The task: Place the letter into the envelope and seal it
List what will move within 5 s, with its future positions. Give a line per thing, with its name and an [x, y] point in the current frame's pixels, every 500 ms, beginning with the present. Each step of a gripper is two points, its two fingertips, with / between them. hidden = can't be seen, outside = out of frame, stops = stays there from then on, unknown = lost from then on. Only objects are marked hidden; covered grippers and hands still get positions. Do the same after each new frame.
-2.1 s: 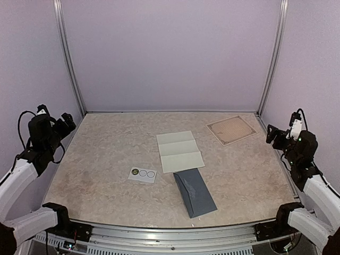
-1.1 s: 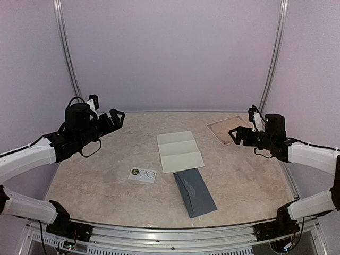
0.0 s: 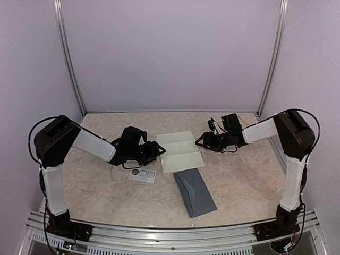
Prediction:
cream tri-fold letter: [180, 151] [180, 151] [179, 151] [179, 147] [177, 150] [171, 159] [166, 158] [165, 150] [163, 142] [170, 140] [169, 138]
robot's left gripper: [156, 157]/[165, 151] [163, 159]/[170, 153] [165, 157]/[166, 156] [167, 140]/[167, 140] [166, 130]/[166, 130] [164, 141]/[164, 141] [164, 141]/[165, 142] [118, 109]/[126, 109] [146, 134]/[152, 139] [159, 131]/[161, 139] [165, 137]/[165, 138]
robot's right gripper: [196, 143]/[203, 147] [192, 148]/[199, 151] [192, 149]/[199, 152] [197, 134]/[207, 136] [183, 150]/[188, 138] [175, 156]/[176, 149] [173, 154]/[173, 154] [179, 144]/[179, 144] [180, 130]/[180, 130] [176, 134]/[176, 134] [177, 132]/[177, 132]

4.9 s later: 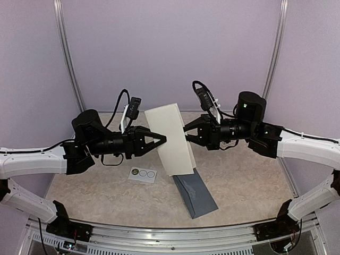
cream tri-fold letter: [170, 140] [166, 131] [163, 123] [166, 121] [166, 141] [180, 165] [184, 171] [181, 167] [185, 164] [192, 148] [190, 136]
robot's left gripper: [165, 137]/[165, 138] [160, 130]/[161, 130] [158, 122]/[158, 123] [159, 126]/[159, 126] [159, 144]/[159, 144] [175, 170]/[175, 170] [173, 182]/[173, 182] [172, 177]/[172, 177] [178, 162]/[178, 162] [168, 152]/[174, 155] [147, 142]/[152, 126]
robot's right gripper: [176, 134]/[176, 133] [192, 135]/[192, 123] [182, 147]/[182, 147] [183, 146]/[184, 141] [198, 182]/[205, 180] [200, 197]/[206, 194] [199, 199]/[206, 198] [196, 181]/[206, 174] [198, 156]/[202, 147] [197, 137]/[197, 137] [191, 133]/[191, 133]

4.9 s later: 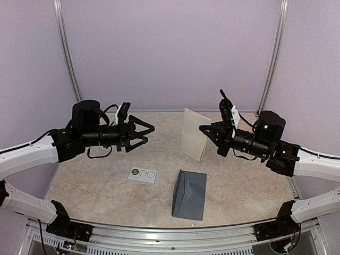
cream tri-fold letter: [195, 134] [175, 142] [164, 147] [160, 149] [170, 170] [173, 186] [170, 190] stops
robot's left gripper: [148, 139]/[154, 129] [148, 148]/[153, 128] [158, 157]/[161, 148] [152, 142]/[152, 141] [175, 164]/[175, 164] [175, 181]/[175, 181] [166, 185]/[167, 185] [165, 188]/[166, 188] [167, 189]/[168, 189] stops
robot's right gripper: [200, 128]/[200, 128] [180, 142]/[180, 142] [165, 149]/[165, 149] [173, 168]/[180, 138] [194, 176]/[205, 168] [192, 193]/[201, 190] [189, 196]/[198, 195] [185, 197]/[195, 196] [185, 197]/[194, 196] [196, 192]/[206, 193] [194, 193]/[203, 195]

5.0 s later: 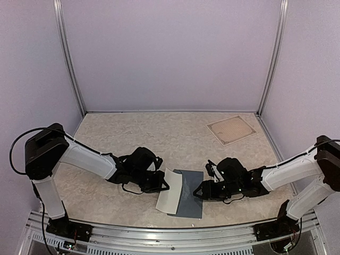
robot's right gripper: [194, 193]/[203, 195] [193, 193]/[202, 195] [194, 194]/[202, 195] [194, 190]/[199, 190] [189, 199]/[194, 200] [189, 199]/[194, 200] [189, 200]/[194, 201] [178, 198]/[180, 198] [180, 206]/[182, 206] [180, 206]/[182, 206] [181, 202]/[187, 201]

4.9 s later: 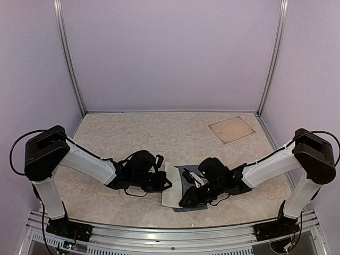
dark gray envelope: [186, 188] [184, 188] [183, 189] [184, 189] [183, 188] [181, 188] [175, 186] [173, 186] stops
robot's left gripper: [171, 185]/[171, 185] [171, 186]/[171, 186] [171, 186]/[171, 186] [173, 186]/[173, 186] [174, 187]/[174, 186] [176, 186]/[176, 186] [163, 181]/[177, 181] [159, 181]/[170, 182] [162, 183]/[165, 183] [166, 183]/[166, 183] [168, 182]/[172, 182]
robot's right gripper: [180, 204]/[184, 204] [193, 197]/[199, 197] [189, 198]/[194, 199] [192, 191]/[200, 192] [196, 192]/[204, 194] [192, 191]/[199, 193] [192, 191]/[200, 192] [191, 190]/[198, 192] [185, 188]/[192, 189] stops

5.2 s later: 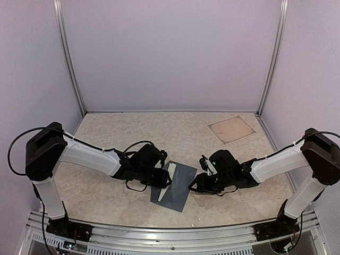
cream tri-fold letter: [175, 185] [175, 185] [176, 185] [176, 185] [177, 185] [178, 185] [178, 184] [182, 185] stops
robot's left gripper: [162, 181]/[171, 182] [161, 177]/[172, 179] [167, 180]/[169, 180] [169, 180]/[169, 180] [171, 181]/[171, 181] [173, 180]/[174, 180] [165, 178]/[176, 178] [154, 170]/[167, 170] [170, 165]/[179, 165] [176, 168]/[180, 168] [179, 168]/[180, 168]
robot's right gripper: [189, 188]/[197, 189] [187, 186]/[195, 188] [185, 185]/[193, 186] [184, 184]/[192, 186] [184, 184]/[192, 185] [184, 184]/[192, 185] [192, 181]/[200, 183] [192, 179]/[200, 180] [193, 177]/[200, 178] stops

